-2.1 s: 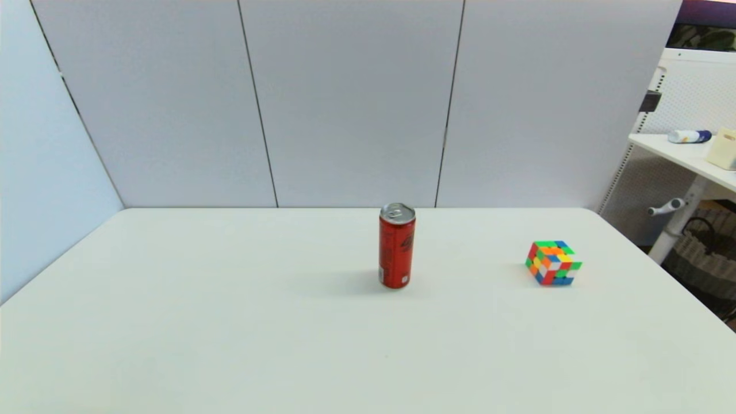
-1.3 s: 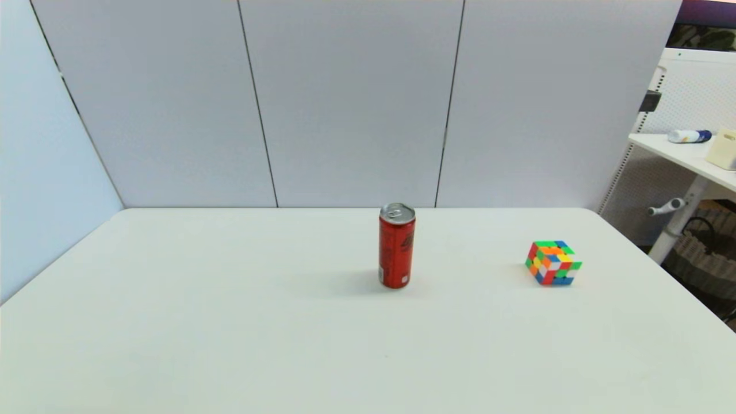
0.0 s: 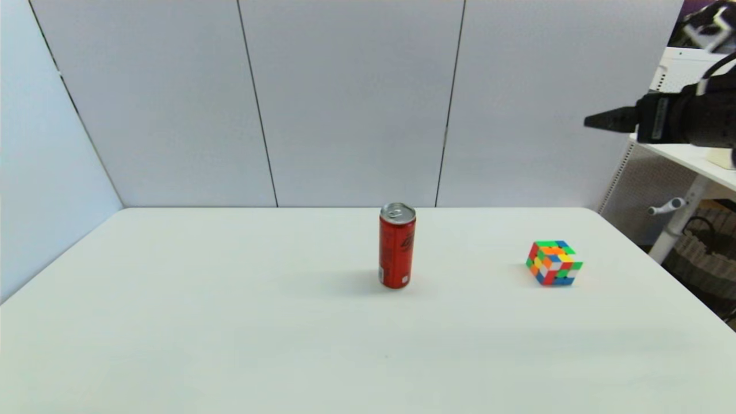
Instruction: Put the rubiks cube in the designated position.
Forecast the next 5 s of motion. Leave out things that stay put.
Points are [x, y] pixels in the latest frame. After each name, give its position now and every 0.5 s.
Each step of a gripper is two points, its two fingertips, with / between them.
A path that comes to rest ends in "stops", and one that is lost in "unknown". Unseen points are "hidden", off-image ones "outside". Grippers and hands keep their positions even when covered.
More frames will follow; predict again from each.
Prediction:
multicolored Rubik's cube: [554, 263] [554, 263] [554, 263] [554, 263] [554, 263] [554, 263] [558, 254] [563, 242] [568, 230] [514, 246] [461, 262]
black robot gripper: [584, 123]/[585, 120] [540, 207]/[541, 202] [532, 239]/[535, 233] [525, 256]/[530, 243] [516, 263]/[527, 245] [514, 265]/[526, 249] [520, 256]/[531, 240] [528, 244]/[539, 227] [536, 232]/[546, 215] [478, 253]/[496, 228] [421, 275]/[447, 241]

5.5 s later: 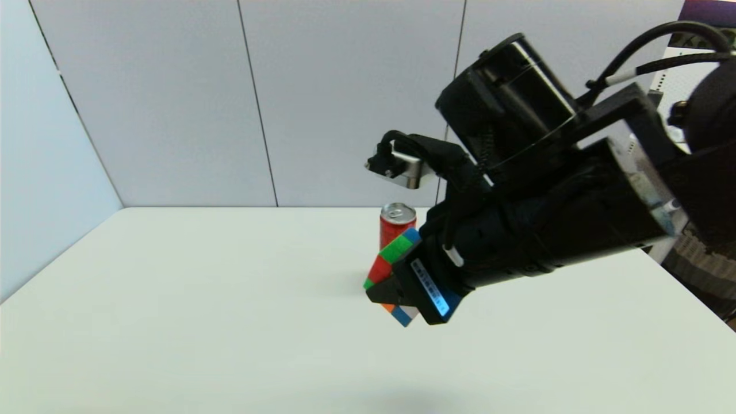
multicolored Rubik's cube: [411, 277] [370, 273] [329, 269] [333, 269] stops
black robot gripper: [367, 294]/[400, 253] [336, 286]/[362, 255] [305, 278]/[324, 256] [310, 279]/[328, 257] [314, 279]/[334, 256] [322, 244]/[343, 224] [335, 186]/[353, 172] [493, 116]/[500, 108] [617, 197]/[618, 190] [672, 316]/[672, 310] outside

